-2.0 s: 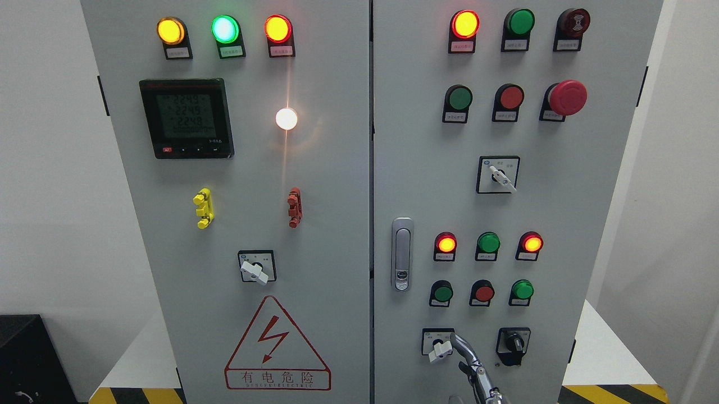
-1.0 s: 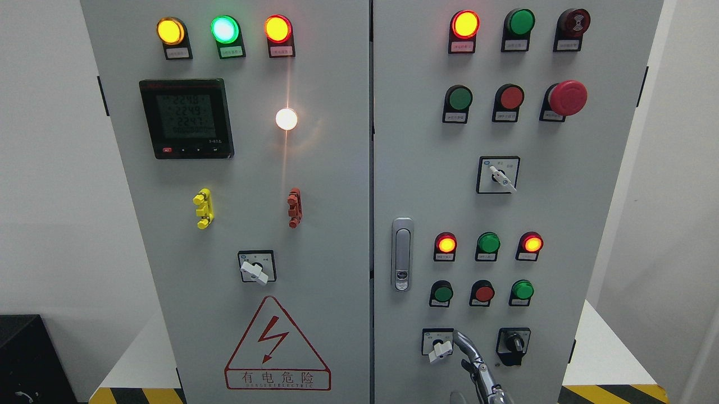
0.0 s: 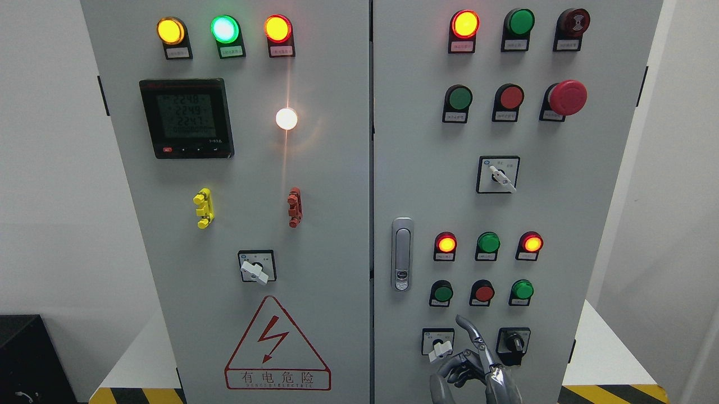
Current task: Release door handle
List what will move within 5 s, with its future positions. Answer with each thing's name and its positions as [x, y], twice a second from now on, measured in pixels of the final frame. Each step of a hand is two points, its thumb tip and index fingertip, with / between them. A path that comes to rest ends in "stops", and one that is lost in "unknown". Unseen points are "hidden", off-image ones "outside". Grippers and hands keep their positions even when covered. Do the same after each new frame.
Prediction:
robot hand: [435, 376]/[458, 318] [420, 373]/[449, 310] [408, 371]/[435, 303] [394, 365]/[421, 297] [385, 354]/[410, 287] [380, 347]/[405, 280] [376, 344]/[401, 278] stops

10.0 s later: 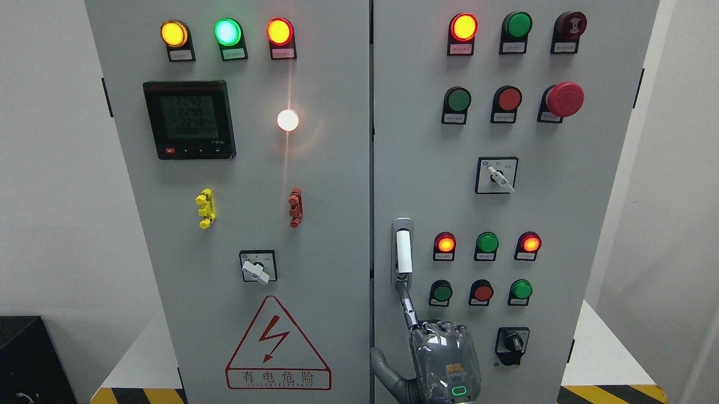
robot hand: [374, 349]/[400, 283] [375, 349]/[400, 283] [375, 349]/[400, 283] [375, 346]/[400, 284] [376, 345]/[400, 291] [377, 345]/[401, 299] [379, 340]/[404, 306] [381, 334]/[407, 313] [383, 327]/[411, 319] [382, 319]/[414, 322] [385, 311]/[418, 321]

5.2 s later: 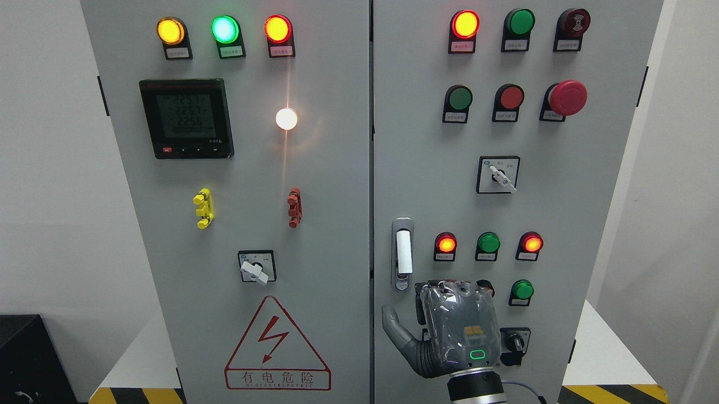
robot hand: [388, 307]/[420, 319] [389, 294]/[422, 307] [390, 281]/[425, 295] [390, 273]/[425, 289] [391, 271]/[425, 287] [393, 270]/[427, 286] [395, 269]/[429, 285] [397, 268]/[431, 285] [399, 268]/[432, 285] [401, 266]/[435, 284] [404, 266]/[438, 283]

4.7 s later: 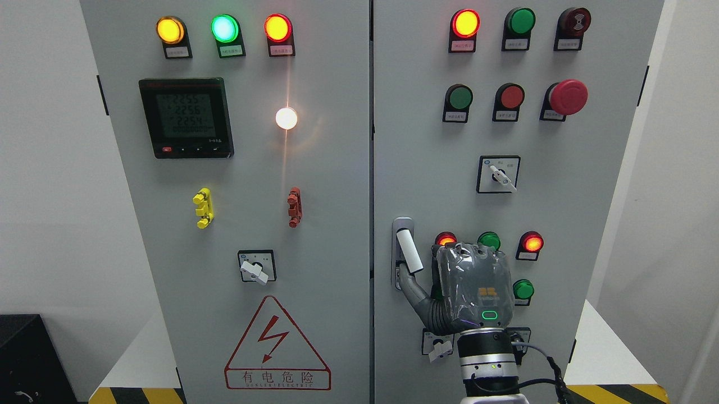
robot hand: [402, 266]/[436, 284] [406, 266]/[439, 283] [407, 266]/[439, 283] [410, 265]/[442, 282] [412, 264]/[444, 282] [415, 263]/[445, 281] [416, 261]/[447, 280] [418, 260]/[449, 279] [420, 259]/[450, 278] [424, 257]/[454, 277] [425, 256]/[456, 276]

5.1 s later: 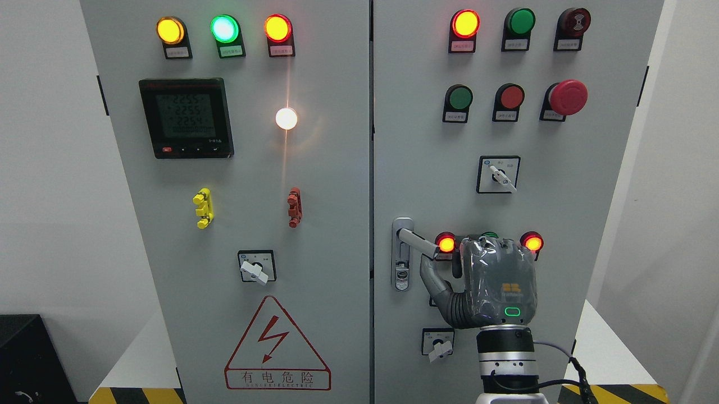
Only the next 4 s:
robot hand: [426, 256]/[456, 276] [427, 255]/[458, 275] [428, 253]/[459, 272] [428, 250]/[460, 270] [429, 249]/[460, 269] [428, 257]/[458, 275] [422, 284]/[447, 283] [424, 302]/[443, 266] [459, 309]/[483, 244]

